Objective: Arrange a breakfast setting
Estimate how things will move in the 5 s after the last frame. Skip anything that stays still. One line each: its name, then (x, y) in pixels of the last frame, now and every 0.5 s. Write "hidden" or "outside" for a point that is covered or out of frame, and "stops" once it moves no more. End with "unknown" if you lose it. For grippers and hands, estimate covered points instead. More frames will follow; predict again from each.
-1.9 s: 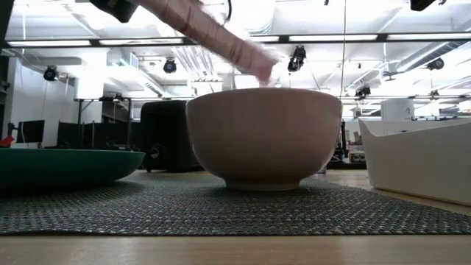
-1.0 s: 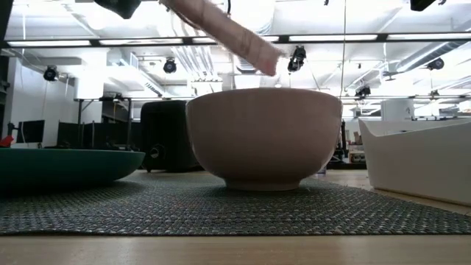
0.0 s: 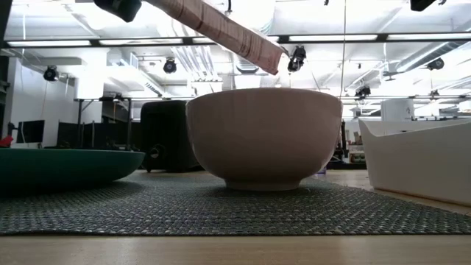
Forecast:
pink cereal bag: (205, 19) (202, 10) (197, 21) (188, 22) (171, 25) (151, 26) (199, 19) (194, 20) (189, 22) (180, 23) (167, 23)

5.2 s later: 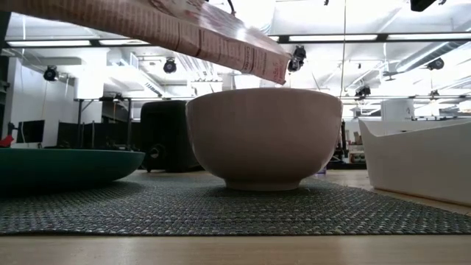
pink cereal bag: (162, 24) (187, 18) (176, 21) (156, 26) (157, 26) (152, 26) (144, 30) (141, 34) (143, 32) (140, 35) (138, 38)

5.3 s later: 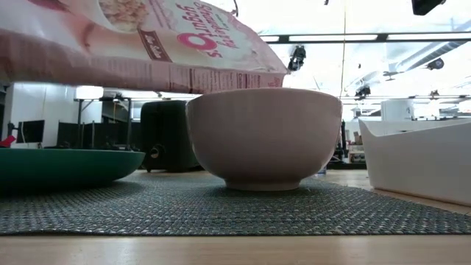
pink cereal bag: (136, 40) (155, 24) (173, 17) (162, 24) (164, 26) (171, 26) (183, 25) (187, 26) (174, 28) (175, 30) (188, 30)

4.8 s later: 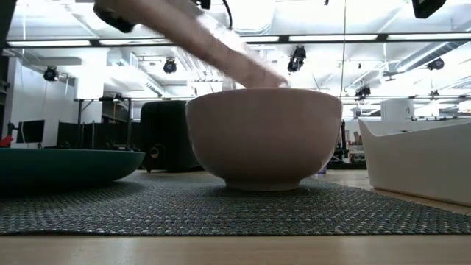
pink cereal bag: (190, 31) (185, 29) (169, 30) (165, 29) (162, 30) (151, 34) (150, 33) (163, 23) (168, 16) (162, 23) (167, 28)

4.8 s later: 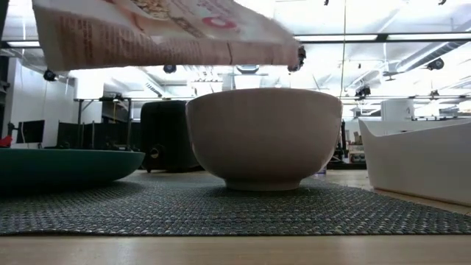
pink cereal bag: (158, 26) (179, 30) (195, 31) (212, 32) (232, 32) (227, 34) (212, 34) (206, 34) (204, 34) (195, 34) (188, 34)

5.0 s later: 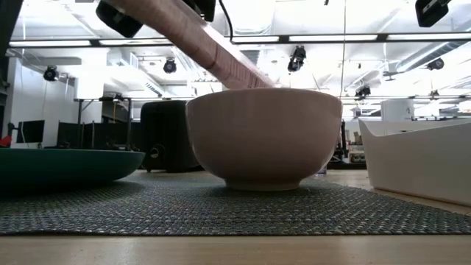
pink cereal bag: (188, 34) (193, 34) (188, 34) (188, 34) (200, 35) (208, 35) (216, 34) (223, 33) (180, 21) (171, 31) (193, 10)

